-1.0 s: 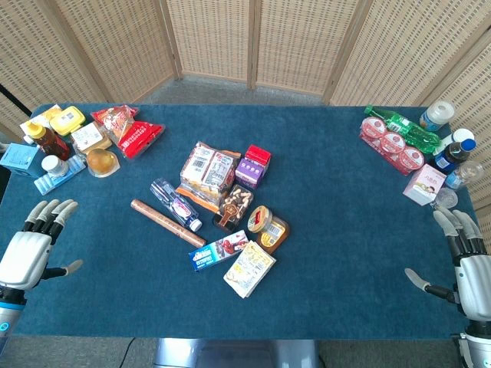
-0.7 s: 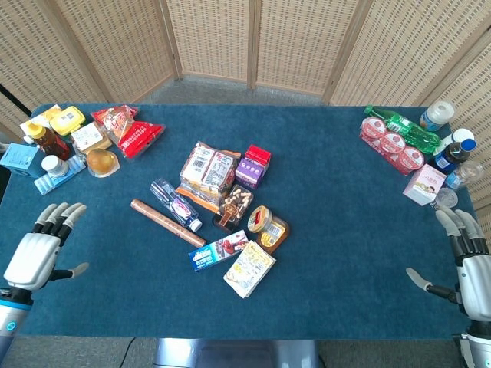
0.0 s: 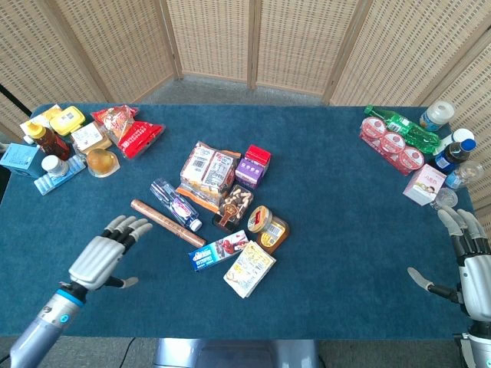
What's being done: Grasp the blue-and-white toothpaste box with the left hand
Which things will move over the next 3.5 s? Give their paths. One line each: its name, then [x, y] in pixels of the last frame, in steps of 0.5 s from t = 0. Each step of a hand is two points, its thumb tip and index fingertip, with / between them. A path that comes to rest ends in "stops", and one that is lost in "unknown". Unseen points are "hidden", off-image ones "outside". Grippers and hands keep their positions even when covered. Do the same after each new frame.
blue-and-white toothpaste box: [219, 251] [219, 251] [219, 251] [219, 251] [219, 251] [222, 252] [220, 250] [216, 236]
left robot hand: [138, 280]/[152, 225] [177, 285]/[200, 236] [188, 287]/[208, 237] [201, 281]/[220, 233] [208, 278]/[227, 235] [215, 274]/[232, 234] [215, 266]/[229, 232] [211, 253]/[220, 217]

